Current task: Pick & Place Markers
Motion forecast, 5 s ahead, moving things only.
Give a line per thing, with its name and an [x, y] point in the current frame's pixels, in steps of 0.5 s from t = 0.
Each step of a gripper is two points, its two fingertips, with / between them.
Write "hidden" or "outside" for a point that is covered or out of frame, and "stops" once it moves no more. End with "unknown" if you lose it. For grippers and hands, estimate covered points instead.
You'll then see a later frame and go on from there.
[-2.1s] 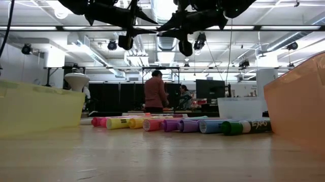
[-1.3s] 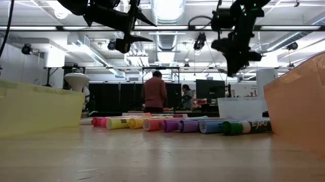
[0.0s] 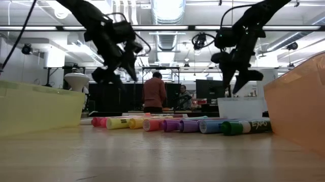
white marker with dark cap: hidden hidden hidden hidden hidden hidden hidden hidden [129, 100] [144, 66] [157, 36]
robot's left gripper: [122, 91]/[132, 83] [111, 113]/[122, 110] [112, 118]/[118, 117] [123, 107]/[123, 107] [120, 96]/[120, 95] [114, 106]/[116, 104] [115, 114]/[116, 113] [112, 120]/[114, 120] [120, 114]/[120, 113] [150, 60]/[150, 59] [161, 27]/[161, 26]
robot's right gripper: [223, 90]/[232, 94] [210, 73]/[218, 78] [211, 71]/[218, 76] [211, 70]/[218, 75] [210, 68]/[217, 74] [208, 68]/[216, 73] [208, 67]/[215, 73] [208, 67]/[215, 73] [206, 63]/[214, 69] [188, 27]/[192, 37] [172, 12]/[174, 24]

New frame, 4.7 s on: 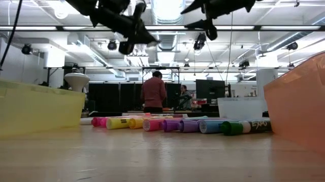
white marker with dark cap: [153, 43] [159, 32] [169, 28] [185, 38] [201, 47] hidden hidden hidden hidden hidden hidden
robot's left gripper: [156, 42]/[156, 40] [162, 26]/[162, 25] [163, 25]/[163, 23] [162, 28]/[163, 23] [153, 45]/[158, 35] [151, 49]/[156, 39] [150, 50]/[155, 41] [144, 55]/[150, 46] [133, 64]/[138, 56] [108, 91]/[112, 86] [92, 116]/[96, 114]
robot's right gripper: [180, 14]/[183, 26] [167, 14]/[169, 26] [161, 20]/[162, 25] [164, 22]/[165, 24] [189, 46]/[190, 48] [223, 70]/[224, 70] [230, 96]/[232, 96] [228, 108]/[237, 110] [221, 84]/[232, 89] [220, 68]/[230, 74] [220, 67]/[230, 73]

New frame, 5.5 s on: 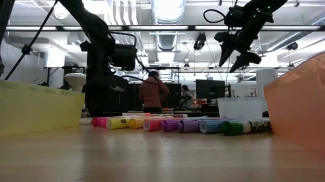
white marker with dark cap: hidden hidden [144, 65] [163, 29] [170, 16] [170, 15] [170, 14] [170, 15] [171, 17] [172, 20] [201, 46]
robot's left gripper: [93, 120]/[94, 120] [109, 111]/[109, 110] [143, 64]/[144, 63] [166, 24]/[166, 23] [171, 16]/[171, 14] [171, 16]/[171, 14] [171, 15]/[171, 13] [171, 15]/[171, 14] [172, 16]/[172, 14] [172, 19]/[173, 11] [162, 20]/[164, 8]
robot's right gripper: [219, 67]/[229, 73] [218, 66]/[228, 72] [201, 41]/[205, 53] [180, 15]/[181, 30] [170, 15]/[172, 29] [169, 15]/[170, 21] [170, 13]/[170, 15] [169, 9]/[169, 20] [167, 15]/[168, 24] [168, 18]/[168, 20] [198, 49]/[199, 50]

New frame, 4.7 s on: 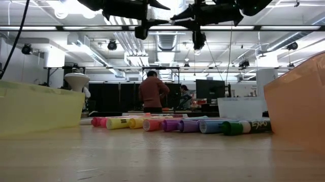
white marker with dark cap: [173, 22] [219, 62] [229, 81] hidden hidden hidden hidden hidden hidden hidden hidden
white marker with dark cap: hidden hidden hidden hidden hidden hidden hidden [127, 112] [149, 72] [173, 24] [179, 13]
robot's left gripper: [168, 21]/[170, 10] [160, 24]/[163, 12] [150, 39]/[155, 28] [140, 51]/[145, 40] [125, 81]/[133, 74] [120, 106]/[130, 102] [117, 121]/[127, 120] [124, 119]/[125, 119] [155, 71]/[156, 70] [174, 22]/[174, 21] [178, 13]/[179, 12]
robot's right gripper: [171, 22]/[171, 23] [219, 65]/[220, 65] [232, 97]/[233, 97] [235, 109]/[241, 110] [226, 74]/[236, 80] [229, 50]/[236, 58] [229, 49]/[235, 56] [225, 46]/[232, 54] [215, 29]/[219, 39] [199, 4]/[198, 17] [182, 3]/[180, 17]

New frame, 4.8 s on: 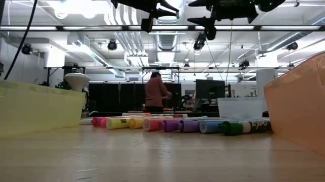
white marker with dark cap: [178, 14] [180, 11] [180, 11] [181, 11] [199, 39] [221, 73] [234, 94] hidden hidden hidden hidden
robot's left gripper: [177, 14]/[177, 12] [179, 12]/[180, 10] [179, 11]/[180, 9] [178, 15]/[180, 7] [173, 16]/[177, 7] [172, 23]/[176, 13] [166, 32]/[170, 23] [161, 40]/[167, 32] [141, 71]/[146, 63] [111, 101]/[114, 98] [108, 108]/[107, 107]
robot's right gripper: [187, 5]/[186, 19] [176, 7]/[175, 20] [176, 8]/[175, 12] [177, 9]/[176, 11] [203, 30]/[203, 31] [228, 74]/[229, 75] [233, 103]/[235, 104] [234, 104]/[240, 106] [226, 74]/[231, 78] [227, 63]/[231, 67] [228, 62]/[232, 65]

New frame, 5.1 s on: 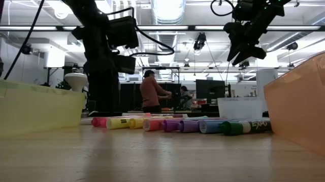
white marker with red cap: [96, 121] [96, 121] [107, 119] [141, 75] [172, 29] [178, 13] [181, 8] [181, 9] [188, 21] [212, 51] [237, 79]
robot's left gripper: [108, 110]/[107, 109] [105, 122]/[103, 122] [112, 120]/[112, 120] [146, 76]/[147, 75] [174, 22]/[174, 21] [179, 11]/[179, 9] [182, 7]/[182, 6] [181, 8]/[182, 5] [176, 18]/[180, 8] [169, 25]/[174, 15] [167, 32]/[171, 22]
robot's right gripper: [228, 62]/[232, 65] [228, 62]/[232, 65] [227, 61]/[230, 64] [221, 55]/[223, 58] [200, 23]/[200, 31] [186, 4]/[186, 16] [177, 4]/[177, 16] [175, 7]/[175, 9] [177, 14]/[177, 16] [211, 59]/[212, 60] [239, 84]/[240, 85]

